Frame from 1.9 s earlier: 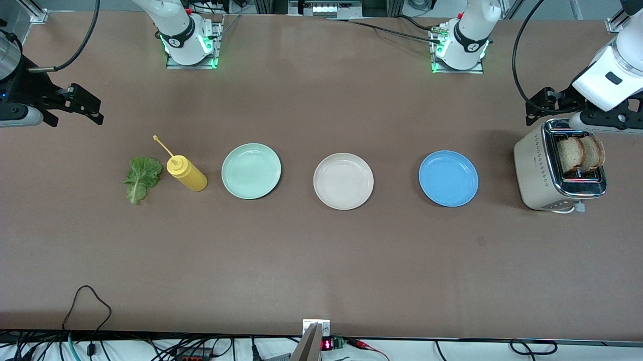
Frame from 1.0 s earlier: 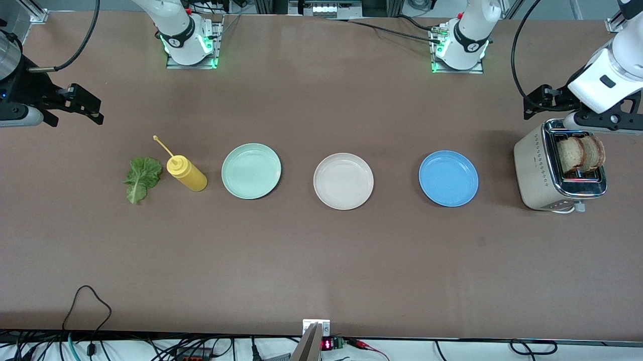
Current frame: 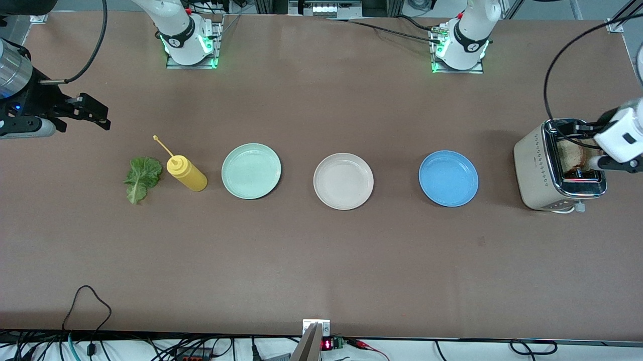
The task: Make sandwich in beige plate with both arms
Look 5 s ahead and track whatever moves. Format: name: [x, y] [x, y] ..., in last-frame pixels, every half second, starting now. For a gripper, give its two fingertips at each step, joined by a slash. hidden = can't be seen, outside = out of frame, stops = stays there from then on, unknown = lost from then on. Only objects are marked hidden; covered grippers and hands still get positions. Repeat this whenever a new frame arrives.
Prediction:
bread slice: [571, 155] [571, 155] [571, 155] [571, 155] [570, 155] [566, 149] [526, 153] [452, 165] [379, 177] [345, 180] [341, 176]
robot's left gripper: [558, 137]/[597, 138] [572, 147]/[608, 151] [563, 148]/[594, 152] [561, 153]/[580, 155] [567, 155]/[570, 155] [585, 139]/[589, 139] [531, 135]/[534, 136] [432, 155]/[434, 156] [363, 178]/[364, 179] [356, 179]/[357, 180] [349, 175]/[350, 176]

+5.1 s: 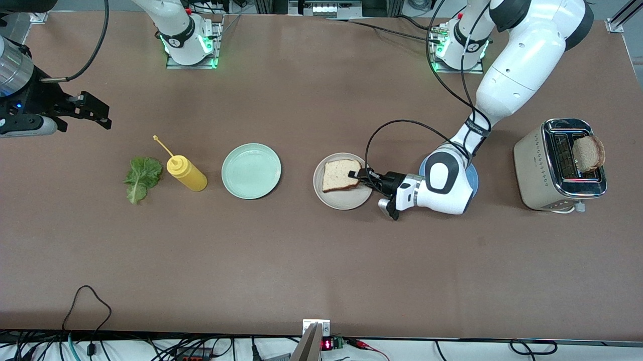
robot's left gripper: [349, 174]/[350, 175] [348, 173]/[349, 175] [358, 174]/[366, 185] [383, 167]/[400, 184] [431, 163]/[457, 181] [497, 154]/[533, 171] [520, 152]/[561, 166] [548, 142]/[591, 146] [546, 127]/[587, 131] [540, 126]/[581, 131] [539, 126]/[581, 131]
robot's right gripper: [67, 128]/[108, 126] [67, 128]/[108, 126] [65, 129]/[105, 125] [60, 135]/[93, 120] [73, 142]/[91, 116] [99, 152]/[111, 120] [131, 176]/[139, 146] [154, 184]/[162, 157] [172, 189]/[180, 163] [186, 191]/[194, 165] [195, 193]/[203, 168]

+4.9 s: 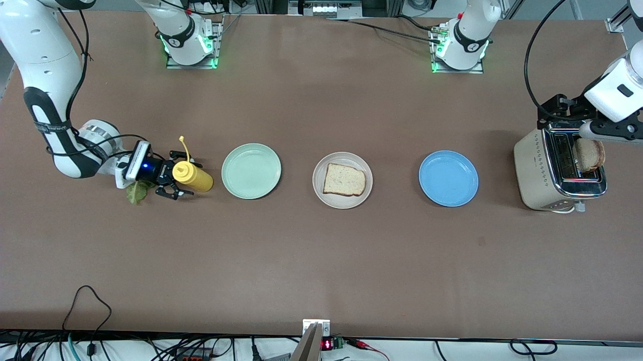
yellow squeeze bottle: [192, 175] [191, 183] [208, 192] [237, 202] [266, 213] [285, 208] [303, 202] stops
robot's right gripper: [193, 192]/[201, 167] [200, 190]/[205, 175] [201, 207]/[206, 193] [228, 226]/[233, 213] [270, 230]/[276, 217] [294, 226]/[298, 216] [313, 214]/[314, 207] stops

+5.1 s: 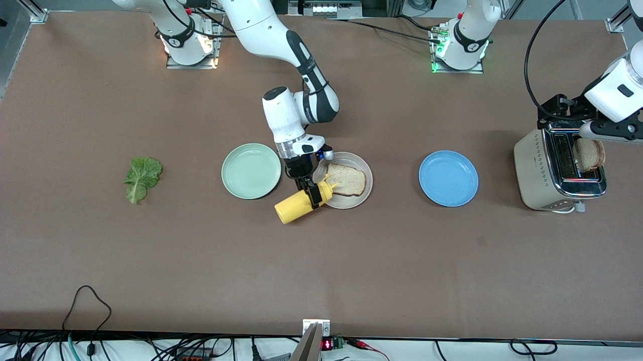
yellow squeeze bottle: [304, 203] [299, 204] [269, 212] [239, 219] [207, 218] [186, 198] [181, 186] [181, 179] stops
robot's left gripper: [539, 126]/[581, 130] [539, 126]/[581, 130] [540, 126]/[581, 130] [540, 126]/[581, 130] [536, 122]/[576, 126] [543, 129]/[583, 132] [542, 127]/[583, 130] [537, 128]/[579, 133] [536, 133]/[576, 137] [537, 133]/[578, 137] [542, 140]/[584, 143]
robot's right gripper: [316, 211]/[311, 207] [311, 214]/[309, 209] [285, 235]/[286, 227] [251, 245]/[256, 233] [217, 232]/[220, 219] [198, 205]/[200, 192] [192, 191]/[194, 179] [191, 185]/[193, 174] [190, 182]/[191, 170] [189, 184]/[191, 166] [175, 189]/[179, 162]

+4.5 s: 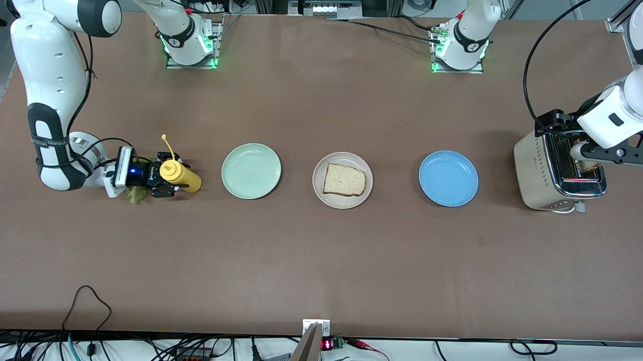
robot's right gripper: [189, 184]/[191, 167] [176, 189]/[179, 162] [137, 189]/[141, 162] [114, 197]/[120, 167] [109, 196]/[118, 166] [105, 194]/[120, 168] [106, 190]/[127, 170] [119, 186]/[144, 176] [124, 183]/[149, 177] [128, 181]/[146, 177] [136, 183]/[138, 182]

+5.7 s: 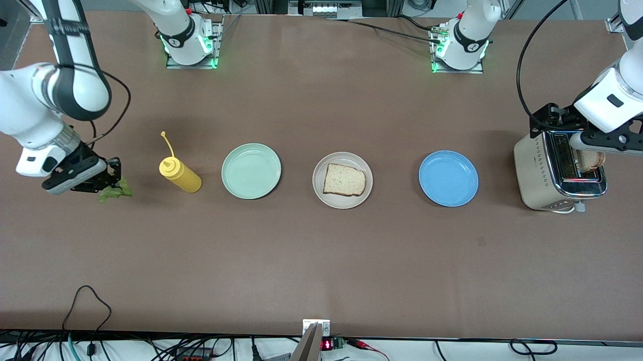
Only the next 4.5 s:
green lettuce leaf: [115, 187] [138, 182] [199, 175] [250, 176] [287, 177] [325, 179] [349, 179] [349, 179] [346, 177] [345, 175]
robot's right gripper: [117, 193]/[120, 192] [136, 188]/[139, 186] [195, 175]/[198, 173] [264, 179]/[267, 177] [317, 179]/[320, 177] [337, 180]/[339, 179] [342, 177]/[344, 176] [335, 181]/[350, 170] [322, 197]/[346, 181] [275, 220]/[304, 206]

